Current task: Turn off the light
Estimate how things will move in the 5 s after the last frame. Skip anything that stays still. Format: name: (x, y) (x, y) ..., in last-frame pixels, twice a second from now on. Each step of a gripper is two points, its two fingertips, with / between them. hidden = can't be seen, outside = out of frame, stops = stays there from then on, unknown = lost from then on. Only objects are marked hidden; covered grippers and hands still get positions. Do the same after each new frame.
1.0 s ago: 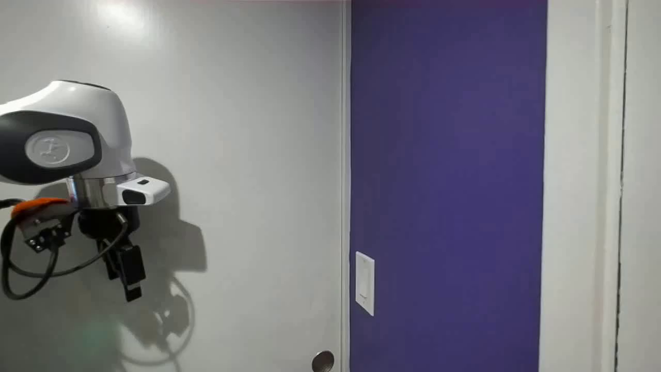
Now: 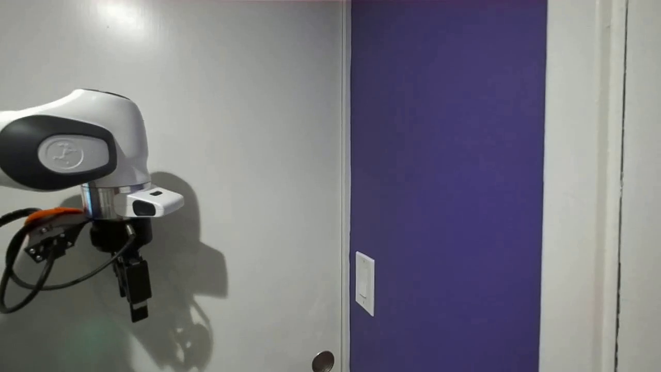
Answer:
gripper: (142, 318)/(131, 296) (186, 345)/(173, 326) (226, 348)/(208, 332) (233, 347)/(215, 331) (315, 340)/(285, 327) (352, 315)/(320, 307) (355, 312)/(323, 304) (354, 301)/(325, 295) (353, 281)/(339, 280) (349, 282)/(348, 282) (352, 282)/(352, 282)

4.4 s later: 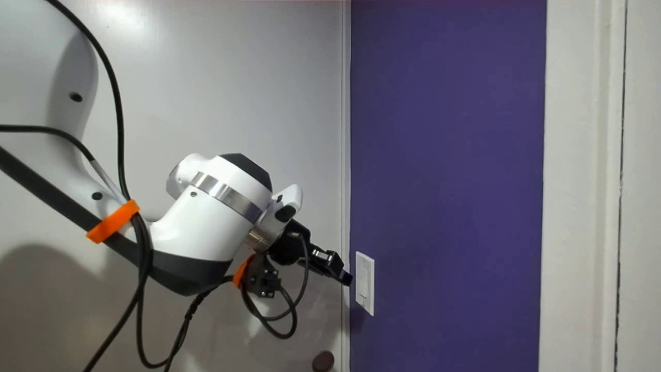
gripper: (350, 282)/(347, 281) (351, 281)/(351, 281) (356, 293)/(355, 293) (357, 295)/(357, 295) (358, 294)/(358, 294) (356, 293)/(356, 293) (353, 289)/(353, 289) (349, 290)/(339, 288) (348, 294)/(324, 290) (343, 287)/(318, 284) (330, 270)/(306, 269)

